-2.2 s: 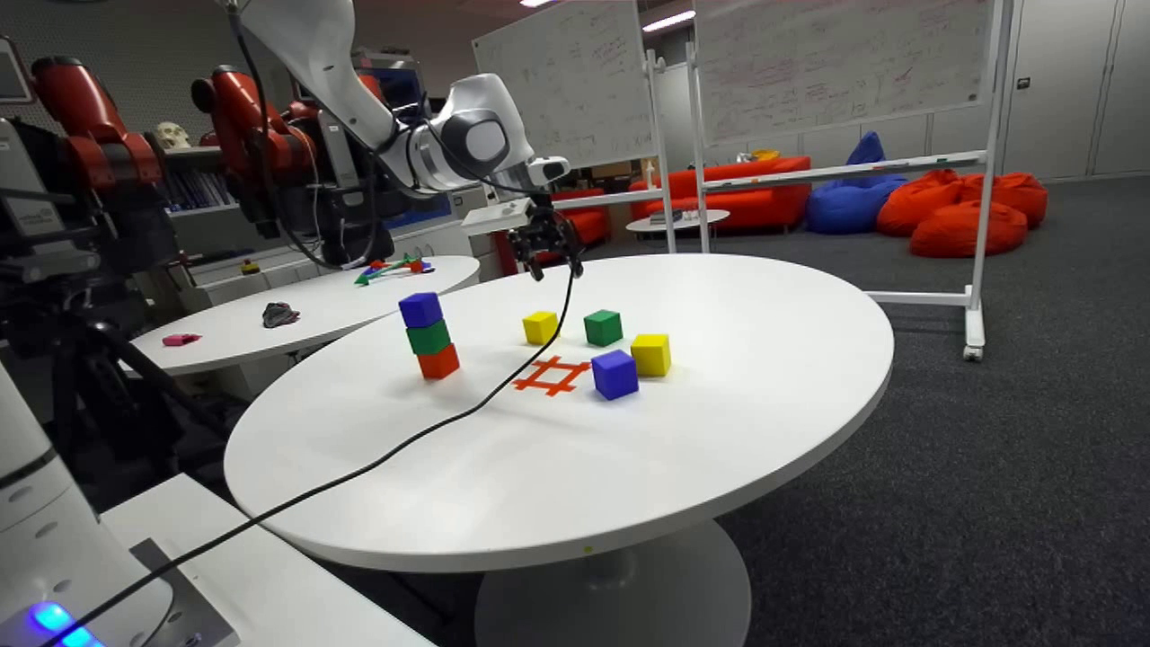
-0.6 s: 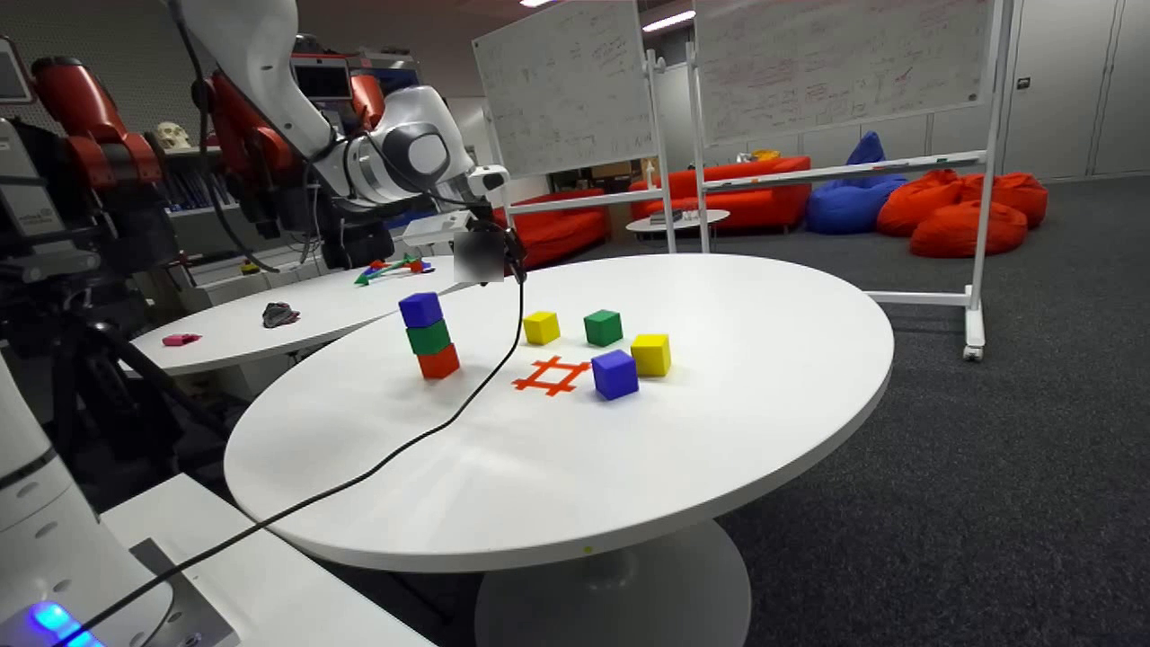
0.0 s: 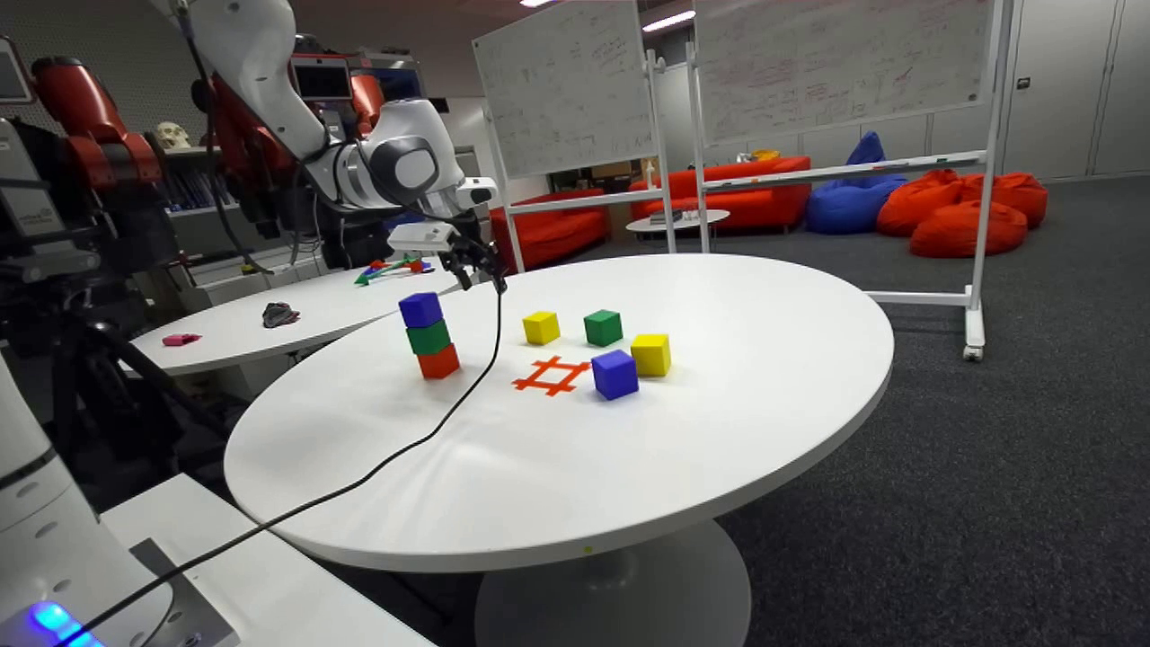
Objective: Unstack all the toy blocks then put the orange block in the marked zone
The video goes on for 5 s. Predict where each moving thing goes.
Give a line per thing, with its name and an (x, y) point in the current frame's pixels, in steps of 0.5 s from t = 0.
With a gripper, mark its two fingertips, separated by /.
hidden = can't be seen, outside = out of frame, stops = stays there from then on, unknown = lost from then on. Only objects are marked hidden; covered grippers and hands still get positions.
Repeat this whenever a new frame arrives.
gripper: (503, 291)/(470, 288) (501, 291)/(468, 288) (492, 289)/(457, 289) (487, 290)/(453, 291) (484, 292)/(450, 292) (475, 276)/(440, 278) (459, 271)/(423, 275) (457, 272)/(421, 276) (461, 273)/(426, 277) (458, 286)/(425, 289) (458, 287)/(424, 290)

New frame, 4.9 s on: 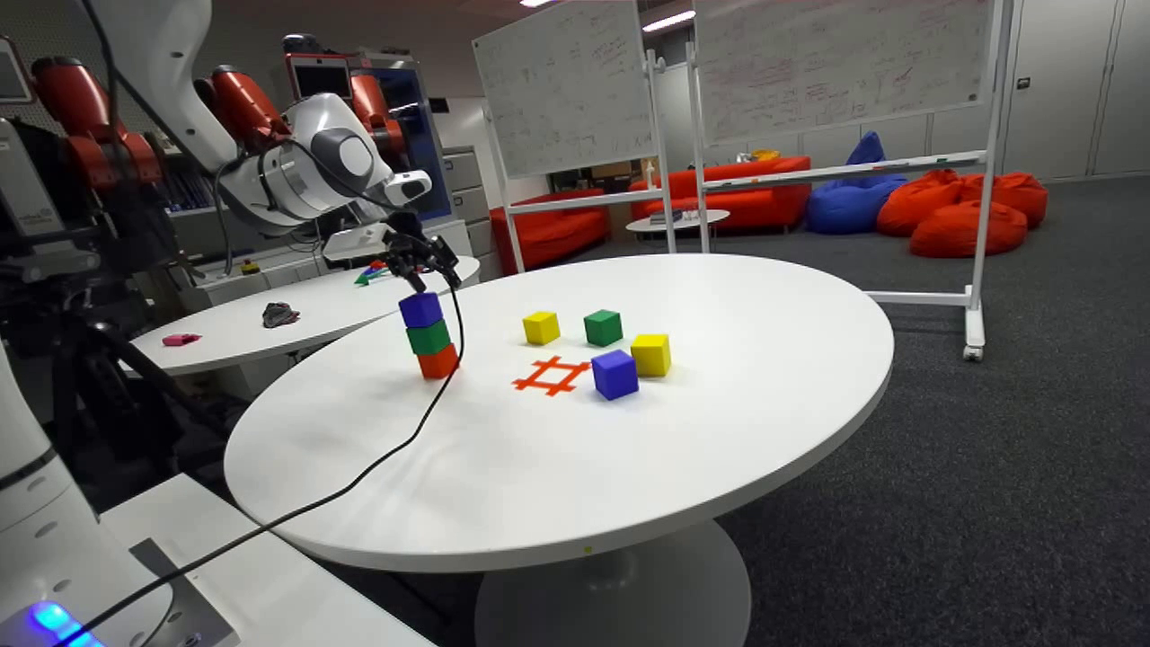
gripper: (458, 287)/(425, 290) (451, 288)/(417, 291) (438, 299)/(405, 300) stops

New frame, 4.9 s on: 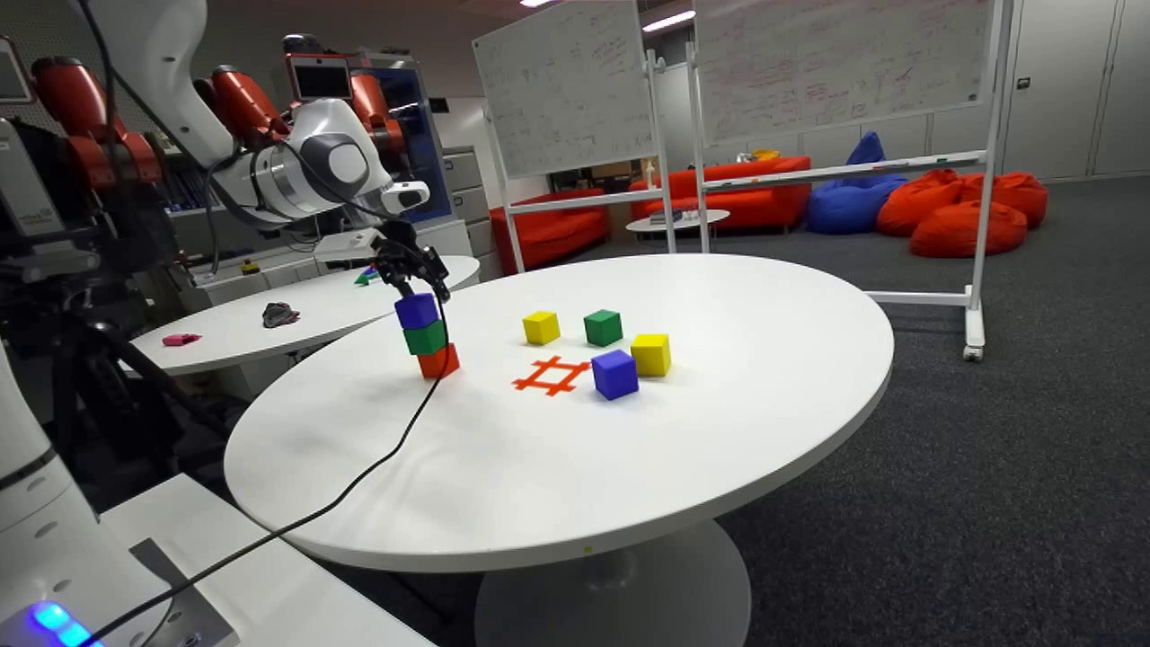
gripper: (446, 299)/(414, 300) (449, 300)/(416, 300) (450, 300)/(418, 300) (450, 300)/(418, 300) (458, 304)/(426, 305) (459, 307)/(428, 308) (458, 307)/(427, 308) (457, 306)/(426, 307) (451, 292)/(420, 294) (434, 271)/(404, 275) (434, 272)/(404, 277)

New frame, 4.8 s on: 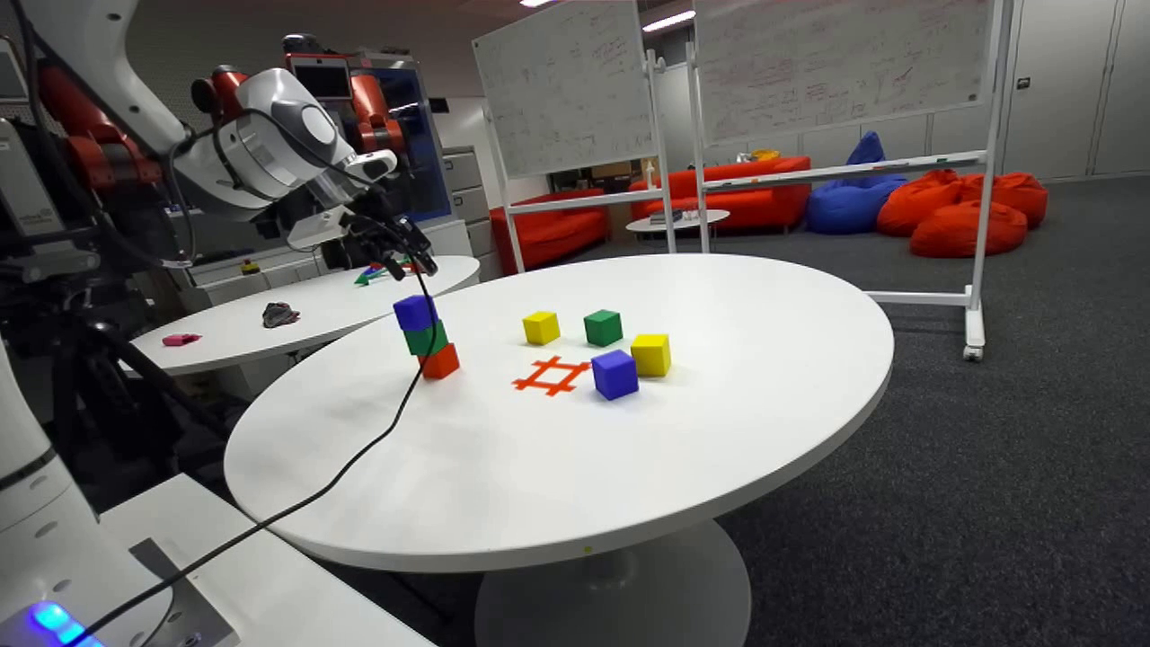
gripper: (434, 272)/(404, 276) (432, 280)/(403, 285) (421, 283)/(394, 288) (418, 285)/(391, 290) (417, 288)/(385, 297) (415, 288)/(383, 297) (407, 291)/(374, 295) (407, 291)/(375, 295) (413, 291)/(381, 294) stops

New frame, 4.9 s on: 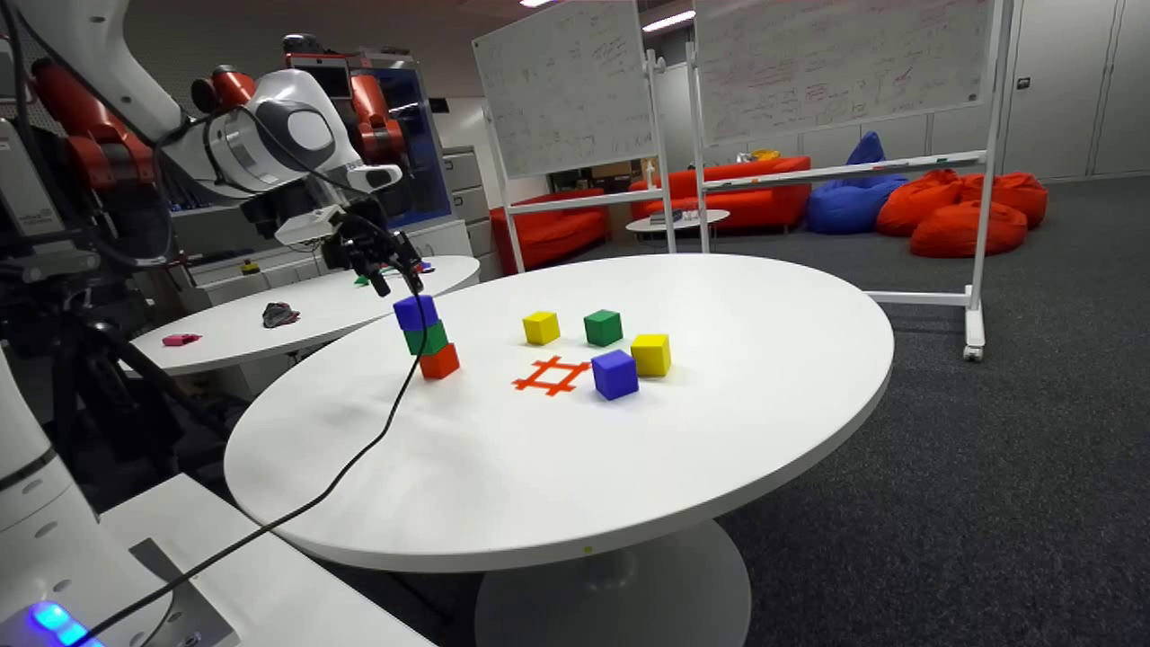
gripper: (420, 290)/(389, 293) (420, 293)/(389, 296) (423, 302)/(391, 304) (424, 307)/(393, 309) stops

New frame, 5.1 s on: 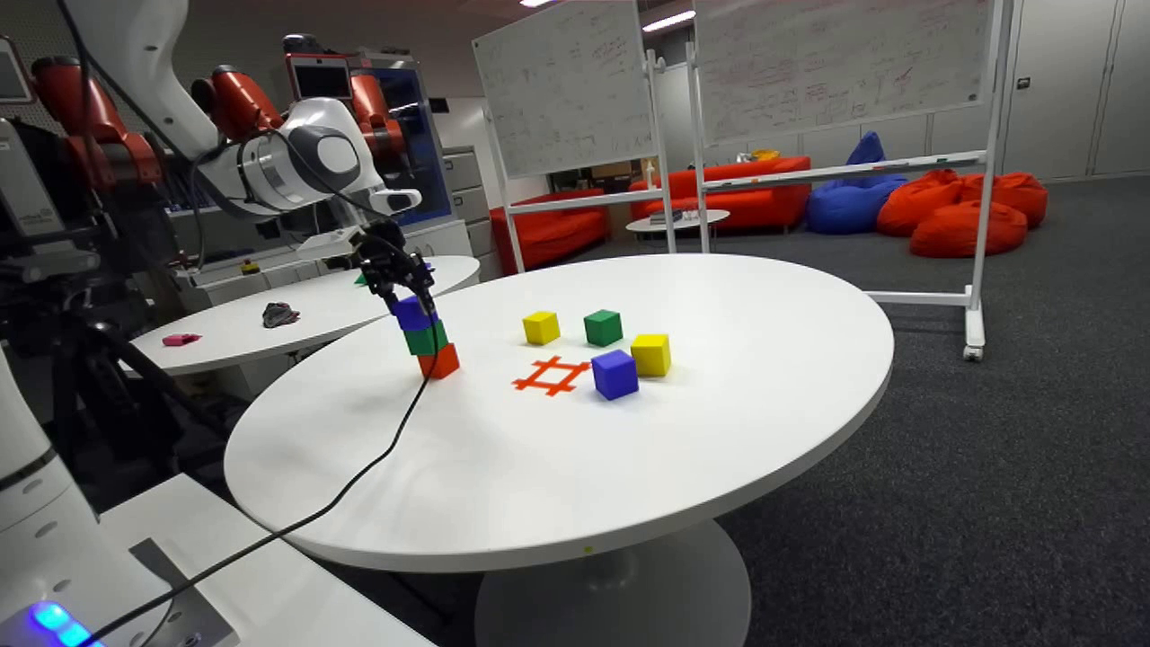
blue block: (415, 313) (415, 313) (415, 313) (413, 313) (413, 313) (412, 310) (406, 305) (401, 303) (395, 305) (390, 314) (387, 321)
gripper: (432, 311)/(400, 313) (432, 311)/(400, 312) (432, 311)/(400, 312) (428, 316)/(408, 316) (428, 316)/(409, 316) (427, 315)/(408, 315) (419, 306)/(400, 307) (414, 303)/(395, 304) (408, 308)/(389, 309) (404, 318)/(385, 319) (401, 324)/(381, 326)

